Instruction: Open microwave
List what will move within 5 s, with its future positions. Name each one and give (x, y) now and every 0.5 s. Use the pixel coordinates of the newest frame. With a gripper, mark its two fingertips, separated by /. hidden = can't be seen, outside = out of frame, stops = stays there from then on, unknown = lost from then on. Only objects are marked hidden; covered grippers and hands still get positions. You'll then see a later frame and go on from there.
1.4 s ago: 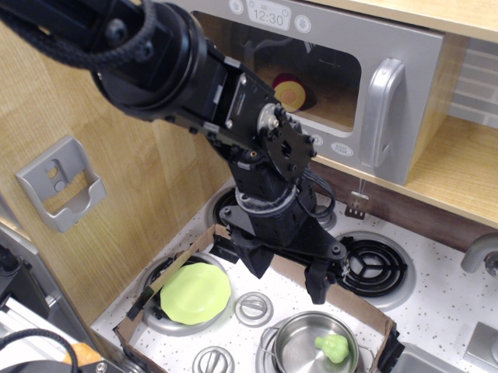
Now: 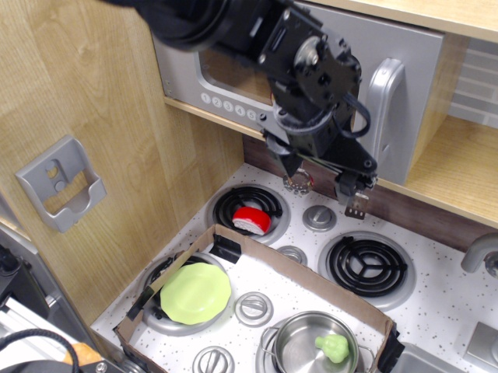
gray microwave door: (285, 75) (285, 75) (285, 75) (282, 77) (277, 82) (262, 92) (231, 109) (231, 109) (231, 109) (208, 114) (168, 123)
black robot gripper: (290, 177)/(345, 205) (313, 156)/(365, 183) (335, 136)/(386, 162) (340, 137)/(383, 159) (334, 152)/(366, 169) (298, 180)/(331, 195) (212, 225)/(276, 246) (302, 284)/(380, 283) (342, 228)/(415, 241) (322, 201)/(386, 223) (269, 212)/(326, 234)

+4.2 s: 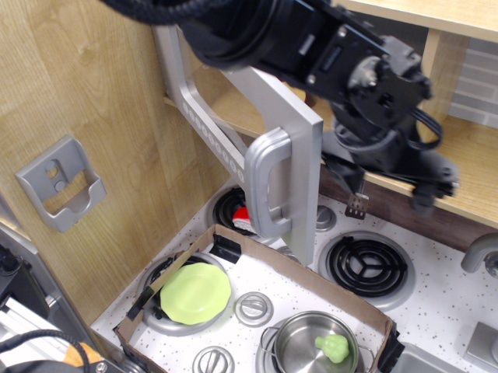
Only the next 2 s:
gray microwave door: (231, 109) (192, 118) (153, 127) (136, 131) (135, 131)
black robot gripper: (353, 194)/(422, 216) (301, 206)/(362, 227) (248, 217)/(302, 239) (226, 223)/(276, 241) (224, 224)/(273, 239)

